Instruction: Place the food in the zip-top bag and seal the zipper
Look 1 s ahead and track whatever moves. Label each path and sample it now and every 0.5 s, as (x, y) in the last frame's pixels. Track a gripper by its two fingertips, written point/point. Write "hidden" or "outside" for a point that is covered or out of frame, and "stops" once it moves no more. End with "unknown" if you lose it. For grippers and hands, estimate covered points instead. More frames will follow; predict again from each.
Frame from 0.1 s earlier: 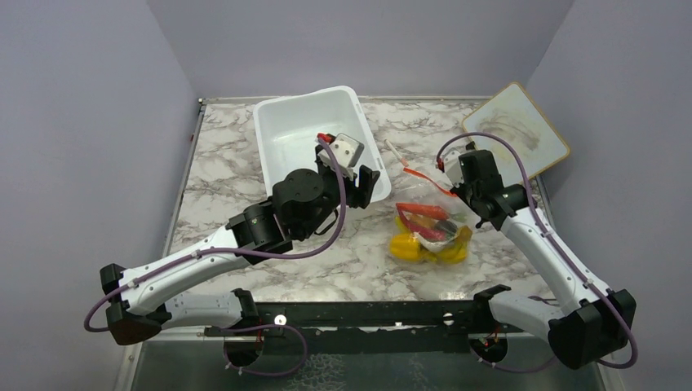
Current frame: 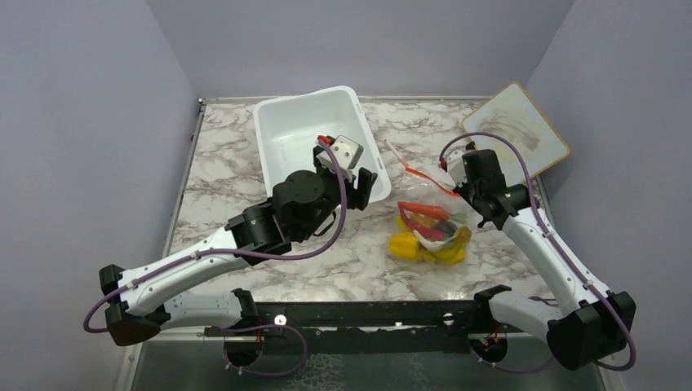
clear zip-top bag with toy food: (430, 218) (440, 217) (445, 218)
robot's left gripper: (351, 160)/(375, 174) (330, 177)/(364, 197) (322, 174)/(358, 192)
robot's right gripper: (485, 196)/(487, 195) (475, 188)/(490, 178) (448, 176)/(483, 162)

